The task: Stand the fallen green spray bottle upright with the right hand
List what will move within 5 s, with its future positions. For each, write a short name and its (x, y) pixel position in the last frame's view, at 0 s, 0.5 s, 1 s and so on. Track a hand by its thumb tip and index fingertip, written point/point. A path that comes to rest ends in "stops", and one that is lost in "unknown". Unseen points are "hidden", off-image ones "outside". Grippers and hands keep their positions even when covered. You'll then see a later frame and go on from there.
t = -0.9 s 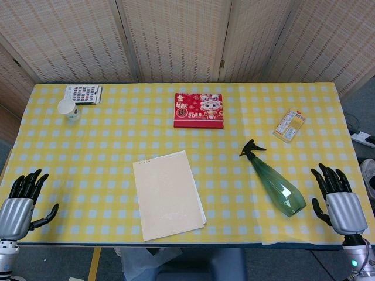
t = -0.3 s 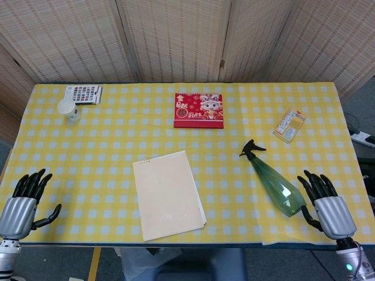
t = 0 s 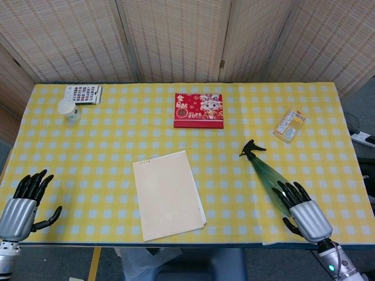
green spray bottle: (277, 184) (277, 183) (282, 175) (285, 170) (285, 170) (285, 170) (285, 170) (284, 171) (283, 169) (266, 156) (258, 151)
left robot hand: (61, 207)/(53, 176) (58, 209)/(50, 177) (56, 210)/(47, 177) (55, 209)/(46, 177) (51, 209)/(41, 176) (46, 209)/(34, 175) (45, 210)/(34, 176) (47, 211)/(37, 177) stops
right robot hand: (284, 218)/(273, 188) (287, 213)/(276, 185) (305, 198)/(297, 170) (309, 181)/(304, 152) (296, 175)/(293, 145) (279, 171)/(276, 141) (271, 179)/(267, 154) (269, 178)/(265, 158) (267, 174)/(264, 155) (255, 161)/(259, 142) (250, 158)/(256, 138)

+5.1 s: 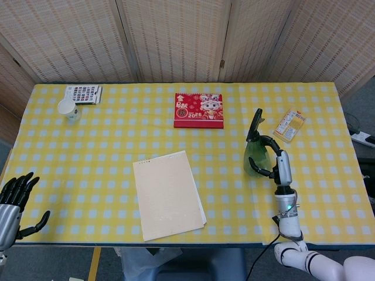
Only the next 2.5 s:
green spray bottle: (257, 151) (261, 162) (264, 164) (270, 166) (274, 166) (274, 166)
right robot hand: (250, 157)/(255, 138) (255, 167)/(262, 148) (259, 171)/(265, 150) (265, 174)/(272, 150) (279, 179)/(285, 150) (303, 188)/(318, 157)

